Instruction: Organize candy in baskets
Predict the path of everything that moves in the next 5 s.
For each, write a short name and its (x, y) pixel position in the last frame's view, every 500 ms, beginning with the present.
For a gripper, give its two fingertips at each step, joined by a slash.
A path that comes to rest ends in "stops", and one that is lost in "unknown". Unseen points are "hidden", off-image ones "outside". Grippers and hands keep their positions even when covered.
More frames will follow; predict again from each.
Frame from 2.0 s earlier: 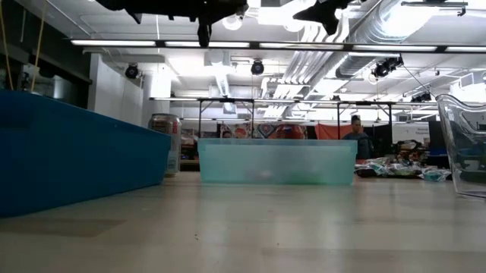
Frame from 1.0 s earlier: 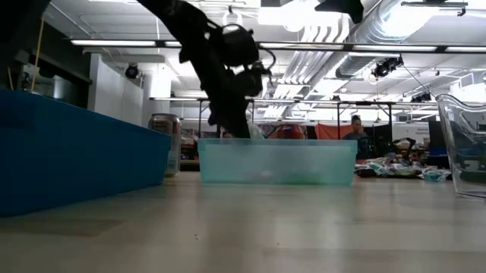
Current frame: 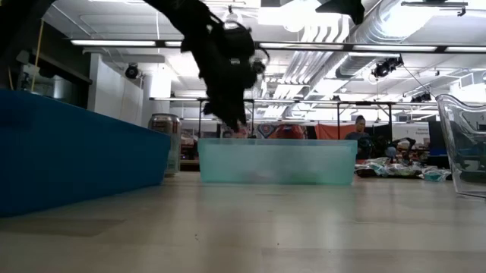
green wrapped candy: (401, 168) (401, 168) (401, 168) (401, 168) (401, 168) (401, 168) (401, 168) (402, 166) (388, 135) (320, 39) (296, 44)
robot's left gripper: (237, 131)/(244, 124) (233, 21)/(236, 9) (202, 6)/outside (198, 8)/outside (198, 8)/outside (198, 9)/outside (197, 15)/outside stops
robot's right gripper: outside/(316, 11) outside/(316, 12) (302, 8)/(306, 25) (294, 0)/(297, 18) (322, 61)/(335, 71) (372, 134)/(388, 130) (394, 163)/(412, 159) (394, 170)/(407, 166) (392, 142)/(392, 142) (319, 21)/(319, 21) (294, 37)/(294, 37)

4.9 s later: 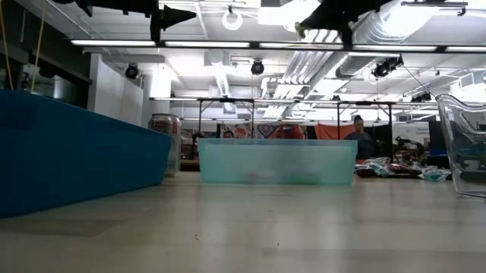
green wrapped candy: (299, 30) (281, 104) (295, 169) (295, 173) (296, 177) stops
teal wrapped candy: (434, 174) (434, 174) (434, 174) (434, 174) (434, 174) (434, 174) (434, 174) (434, 174) (434, 174) (424, 164) (372, 103)
robot's right gripper: (300, 28)/(300, 28) (285, 103)/(285, 103) (301, 172)/(301, 172) (299, 174)/(299, 174) (295, 140)/(300, 141) (300, 60)/(308, 71) (308, 43)/(317, 54) (386, 131)/(408, 132) (422, 176)/(447, 170) (436, 178)/(440, 177) (337, 77)/(337, 78)

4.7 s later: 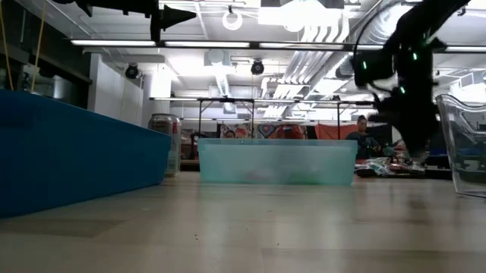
teal wrapped candy: (417, 157) (342, 66) (292, 31) (278, 77) (274, 120) (284, 156) (287, 173) stops
robot's right gripper: (412, 156)/(414, 156) (311, 30)/(311, 30) (299, 16)/(299, 17) (269, 47)/(269, 47) (281, 145)/(281, 145) (294, 175)/(294, 175) (295, 174)/(296, 174) (294, 168)/(301, 169) (276, 97)/(283, 105) (289, 15)/(294, 28) (291, 14)/(295, 27)

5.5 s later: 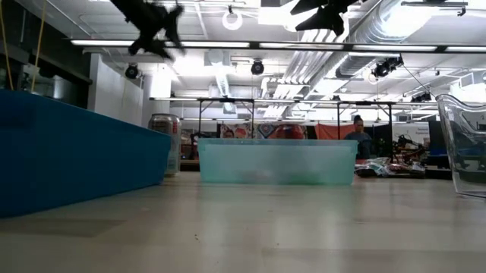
yellow wrapped candy: hidden hidden hidden hidden (166, 115) (202, 50) (225, 22) (239, 66) (240, 143) (241, 168) (241, 172)
robot's left gripper: (175, 63)/(184, 56) (138, 143)/(149, 144) (126, 157)/(136, 161) (117, 165)/(125, 168) (142, 149)/(142, 149) (206, 45)/(206, 45) (228, 16)/(228, 16) (241, 63)/(241, 63) (242, 139)/(242, 139) (244, 165)/(244, 165) (240, 166)/(246, 165)
robot's right gripper: (291, 16)/(296, 29) (290, 16)/(296, 30) (294, 22)/(299, 36) stops

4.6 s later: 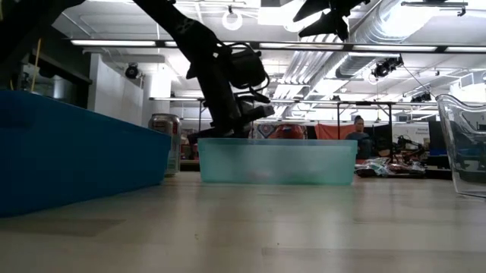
teal wrapped candy: (376, 168) (376, 168) (376, 168) (376, 168) (376, 168) (376, 168) (375, 161) (373, 150) (371, 139) (335, 79) (306, 26)
robot's left gripper: (244, 165)/(244, 165) (238, 167)/(246, 165) (239, 110)/(249, 103) (228, 6)/outside (208, 6)/outside (208, 10)/outside (207, 13)/outside (206, 16)/(208, 1) stops
robot's right gripper: (293, 22)/(299, 36) (293, 22)/(299, 36) (293, 22)/(299, 35) (291, 17)/(297, 30) (291, 17)/(296, 30) (329, 79)/(344, 83) (370, 151)/(387, 150) (367, 169)/(384, 167) (374, 162)/(375, 162) (327, 78)/(327, 78) (300, 11)/(300, 11)

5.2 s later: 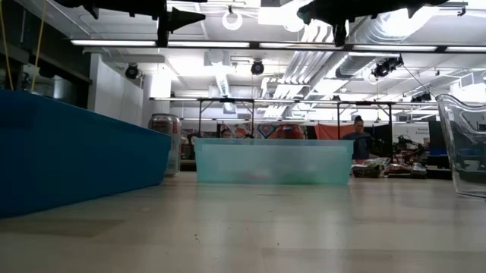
teal wrapped candy: (301, 15) (302, 96) (302, 163) (303, 169) (303, 175) stops
brown wrapped candy bar: (365, 172) (365, 172) (365, 172) (365, 172) (365, 172) (365, 172) (365, 172) (365, 172) (365, 172) (364, 171) (359, 159)
robot's left gripper: (206, 17)/(208, 3) (205, 19)/(208, 4) (205, 19)/(208, 5) (205, 19)/(208, 5) (205, 19)/(208, 5) (205, 19)/(208, 5) (205, 20)/(207, 7) (203, 23)/(206, 10) (204, 23)/(206, 8) (200, 28)/(202, 14) (199, 32)/(201, 19)
robot's right gripper: (299, 15)/(299, 15) (283, 95)/(283, 95) (293, 167)/(293, 167) (282, 167)/(282, 167) (285, 169)/(288, 170) (273, 137)/(283, 141) (327, 99)/(343, 102) (346, 136)/(367, 143) (357, 150)/(373, 161) (351, 165)/(365, 176) (362, 172)/(365, 174)

